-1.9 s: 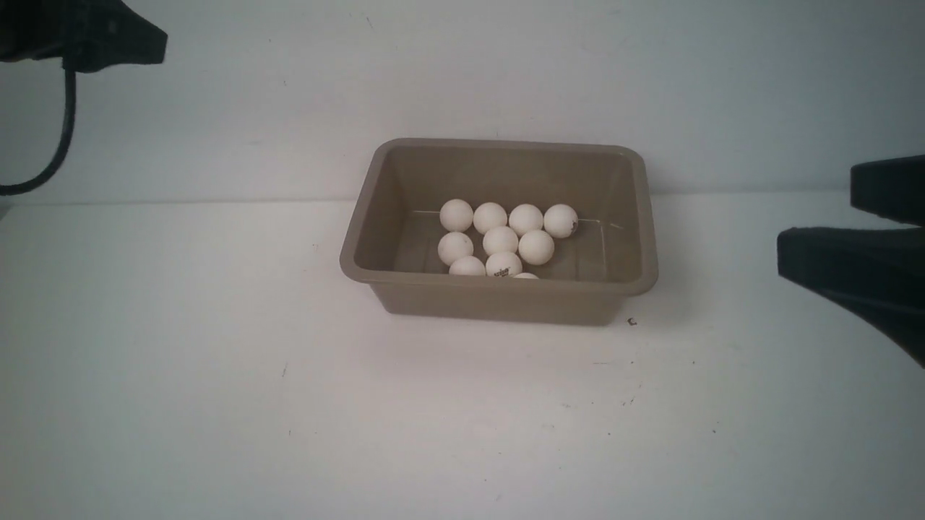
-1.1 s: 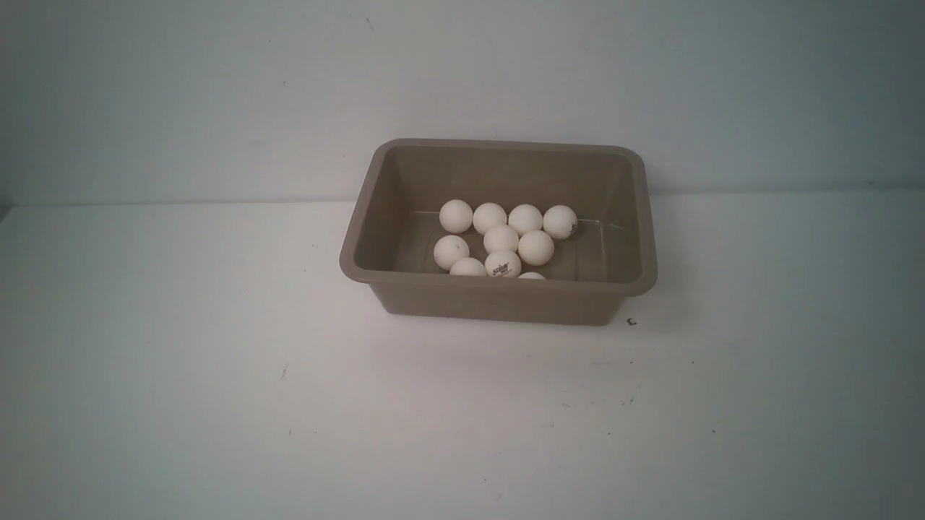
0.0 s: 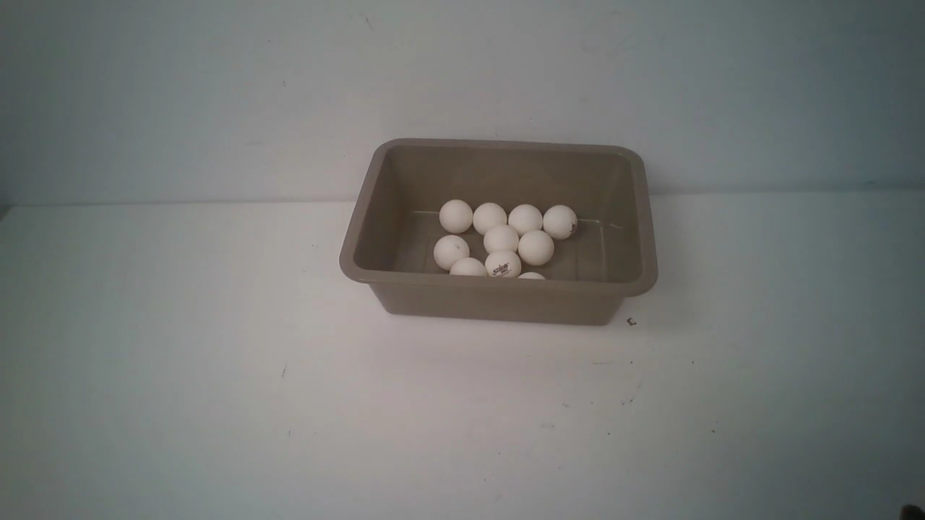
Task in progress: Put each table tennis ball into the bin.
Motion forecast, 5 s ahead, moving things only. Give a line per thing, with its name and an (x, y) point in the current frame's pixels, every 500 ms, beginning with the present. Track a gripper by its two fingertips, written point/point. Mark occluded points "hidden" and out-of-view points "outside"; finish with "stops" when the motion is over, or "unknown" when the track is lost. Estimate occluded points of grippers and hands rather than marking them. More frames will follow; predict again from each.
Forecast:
robot's left gripper: outside outside outside outside outside outside outside outside outside outside outside/(30, 499)

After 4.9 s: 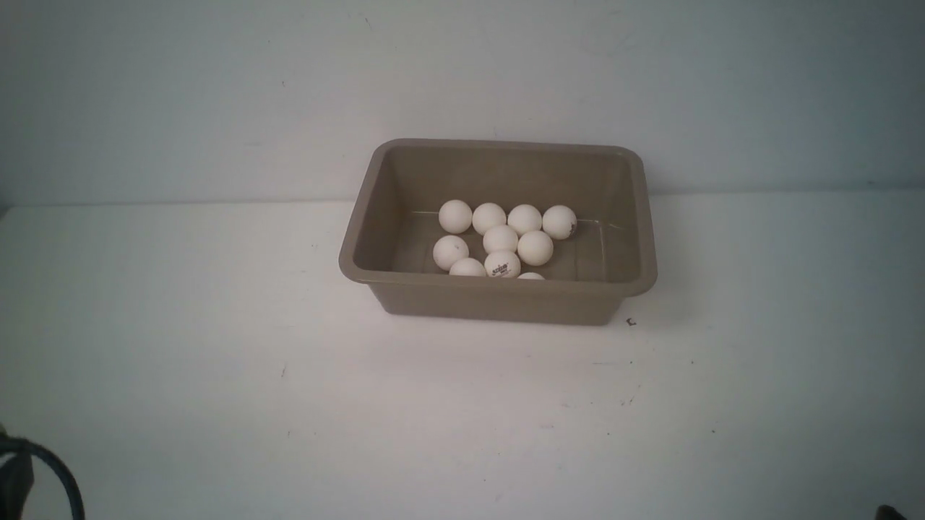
robot's left gripper: outside/(20, 467) outside outside outside outside outside outside stops

